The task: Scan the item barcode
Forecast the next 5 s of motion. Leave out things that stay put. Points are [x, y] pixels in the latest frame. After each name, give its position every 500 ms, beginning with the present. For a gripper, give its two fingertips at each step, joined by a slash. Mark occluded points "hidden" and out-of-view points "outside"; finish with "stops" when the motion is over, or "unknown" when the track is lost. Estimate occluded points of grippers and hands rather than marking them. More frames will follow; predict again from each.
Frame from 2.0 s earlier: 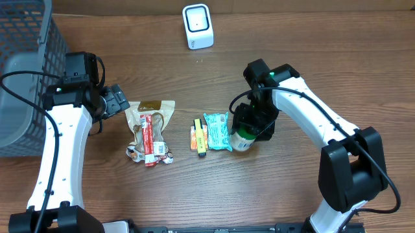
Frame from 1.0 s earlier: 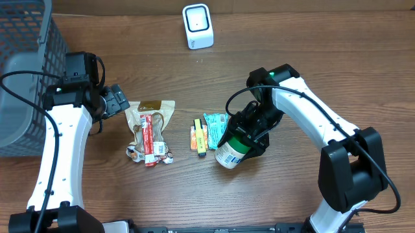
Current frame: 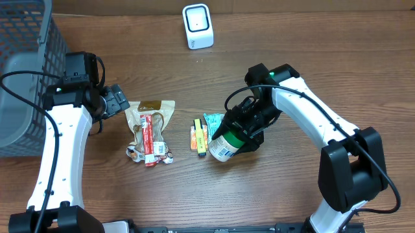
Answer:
white jar with green lid: [226, 145] [228, 143] [235, 135] [238, 95] [229, 39] [217, 15] [205, 9] [201, 8] [199, 8] [197, 8] hidden
robot's right gripper: [215, 141]/[231, 153] [217, 142]/[234, 155] [230, 129]/[247, 136] [226, 90]/[247, 93] [219, 34]/[240, 35] [205, 15]/[225, 14] [195, 12]/[213, 9] [191, 2]/outside [191, 11]/[208, 9] [192, 7]/[210, 5] [249, 29]/[271, 30]

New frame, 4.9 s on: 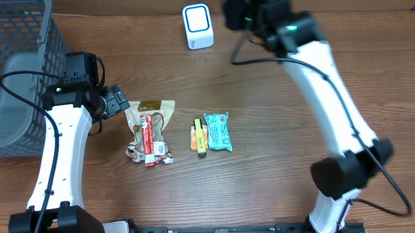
robot's right gripper: [228, 8]/[250, 7] [294, 81]/[314, 86] [297, 103]/[315, 109] [292, 103]/[318, 112] [292, 70]/[320, 77] [244, 86]/[272, 89] [230, 89]/[258, 90] stops

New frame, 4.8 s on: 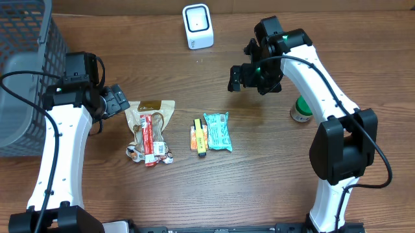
robot's right gripper: [230, 89]/[258, 90] [228, 85]/[256, 85] [221, 89]/[246, 93] [222, 100]/[229, 101] [204, 143]/[216, 142] [198, 154]/[210, 151] [205, 149]/[211, 148] [195, 119]/[215, 117] [205, 142]/[217, 142] [200, 146]/[211, 146] [200, 150]/[209, 151]

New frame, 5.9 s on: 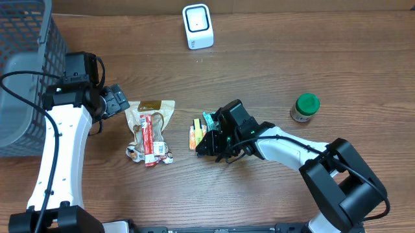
yellow highlighter: [198, 137] [198, 136] [197, 136] [197, 136] [197, 135] [198, 134] [200, 134] hidden hidden [212, 130] [213, 130]
robot's right gripper: [198, 151]/[206, 152] [196, 151]/[204, 153] [195, 151]/[203, 153] [194, 151]/[203, 153] [193, 149]/[199, 150] [197, 149]/[198, 149] [206, 154]/[207, 154] [231, 132]/[232, 132] [230, 139]/[231, 139] [232, 131]/[233, 131] [230, 134]/[233, 132]

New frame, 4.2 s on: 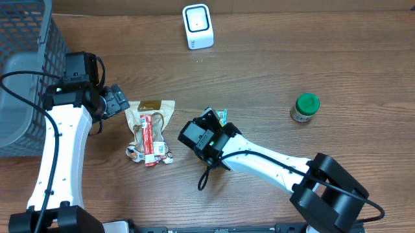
yellow highlighter: [211, 131] [212, 130] [213, 130] hidden [220, 129] [218, 128] [216, 127] [208, 129] [201, 133] [204, 133] [206, 134]
robot's right gripper: [229, 137]/[230, 137] [231, 133]/[233, 131] [229, 136]/[234, 132] [228, 136]/[234, 132] [214, 126]/[226, 120] [214, 134]/[228, 128] [219, 140]/[228, 136] [216, 130]/[221, 127] [210, 144]/[212, 139] [220, 137]/[222, 131] [219, 141]/[221, 136]

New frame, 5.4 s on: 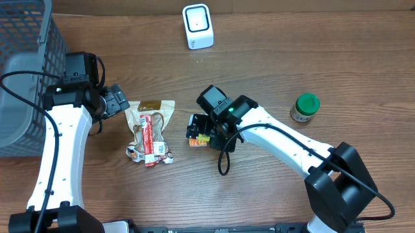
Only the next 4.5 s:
yellow highlighter: [205, 138] [203, 148] [203, 148] [203, 148] hidden hidden hidden [196, 150] stops
robot's right gripper: [218, 144]/[219, 136] [211, 132]/[214, 120] [221, 139]/[222, 138] [218, 154]/[219, 154] [203, 160]/[207, 160] [182, 161]/[187, 161] [190, 131]/[203, 131] [195, 127]/[211, 129] [194, 132]/[209, 133] [196, 133]/[208, 134]

